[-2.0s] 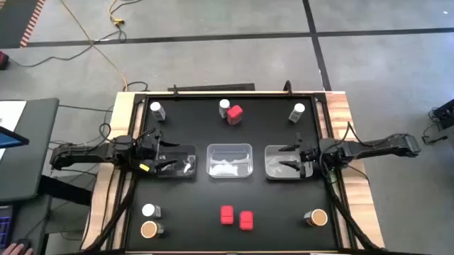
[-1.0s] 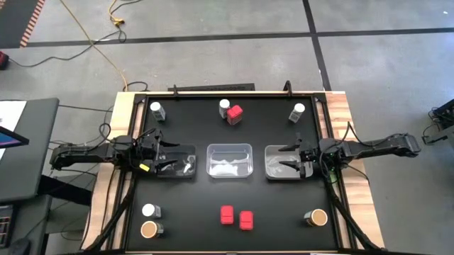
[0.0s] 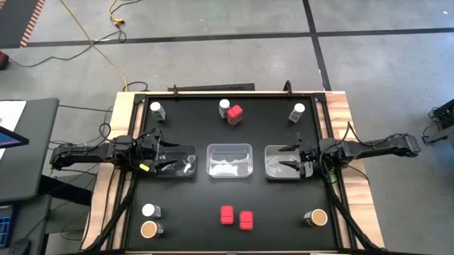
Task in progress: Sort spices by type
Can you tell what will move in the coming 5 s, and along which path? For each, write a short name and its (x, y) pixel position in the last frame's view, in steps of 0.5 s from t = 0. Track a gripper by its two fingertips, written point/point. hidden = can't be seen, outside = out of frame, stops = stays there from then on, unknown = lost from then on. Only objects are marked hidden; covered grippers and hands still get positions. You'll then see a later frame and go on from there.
robot's left gripper: (180, 148)/(178, 163) (180, 148)/(178, 163) (180, 148)/(178, 161) (172, 133)/(175, 143) (159, 111)/(167, 118) (145, 89)/(158, 97) (153, 83)/(166, 93) (163, 93)/(171, 103) (167, 101)/(174, 111) (171, 106)/(177, 119) (165, 104)/(168, 118)

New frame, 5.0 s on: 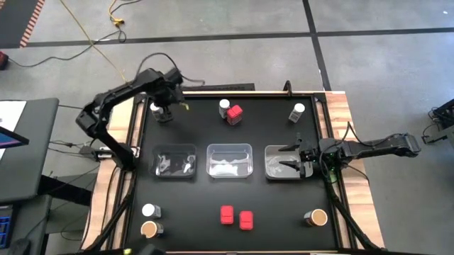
robot's left gripper: (165, 104)/(168, 118) (159, 98)/(163, 111) (155, 98)/(155, 113) (158, 104)/(158, 118) (159, 104)/(159, 118) (157, 106)/(158, 120) (158, 102)/(158, 116) (156, 104)/(157, 117) (159, 107)/(159, 121) (160, 106)/(160, 118) (159, 108)/(159, 117)

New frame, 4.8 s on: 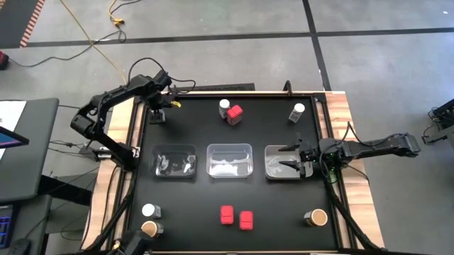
white-capped spice jar: (157, 111) (157, 111) (156, 111) (157, 120) (167, 142) (173, 154) (175, 155) (176, 152) stops
robot's left gripper: (159, 107)/(159, 117) (159, 108)/(159, 116) (157, 106)/(158, 114) (154, 116)/(155, 126) (165, 139)/(165, 149) (174, 149)/(172, 159) (175, 153)/(173, 162) (180, 150)/(177, 159) stops

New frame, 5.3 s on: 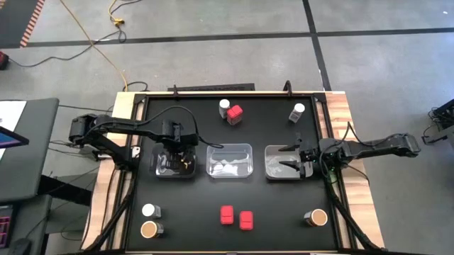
robot's left gripper: (180, 149)/(179, 158) (180, 148)/(178, 159) (180, 147)/(179, 159) (179, 145)/(178, 157) (177, 139)/(175, 152) (177, 130)/(176, 144) (175, 125)/(176, 139) (175, 124)/(176, 137) stops
robot's right gripper: (279, 163)/(279, 151) (279, 163)/(279, 151) (279, 163)/(279, 151) (279, 163)/(279, 151) (279, 163)/(279, 151) (279, 163)/(279, 151) (279, 163)/(279, 151) (279, 163)/(279, 150) (279, 163)/(279, 150) (279, 153)/(280, 140) (283, 131)/(289, 120)

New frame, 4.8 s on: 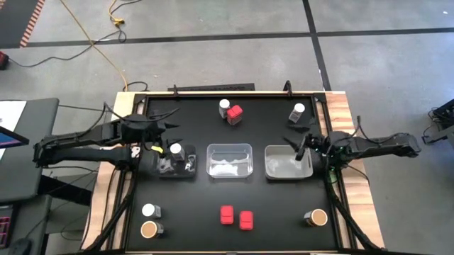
robot's right gripper: (282, 135)/(287, 124) (276, 128)/(283, 117) (257, 117)/(265, 107) (253, 117)/(263, 107) (252, 115)/(265, 102) (246, 114)/(255, 99) (236, 117)/(237, 100) (237, 122)/(235, 106) (237, 121)/(236, 106) (236, 118)/(233, 102) (236, 121)/(232, 106)

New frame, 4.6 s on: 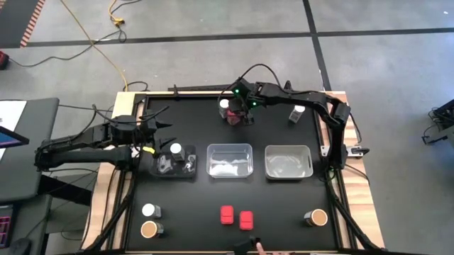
red-lidded spice tin: (234, 115) (234, 115) (234, 115) (235, 115) (237, 117) (239, 119) (255, 126) (275, 134) (278, 146) (281, 155) (279, 154)
robot's right gripper: (237, 118)/(234, 102) (235, 121)/(231, 106) (236, 121)/(231, 106) (236, 123)/(232, 110) (236, 124)/(233, 113) (239, 121)/(237, 112) (251, 116)/(251, 106) (277, 137)/(280, 126) (285, 157)/(287, 146) (281, 159)/(282, 148) (279, 158)/(279, 147)

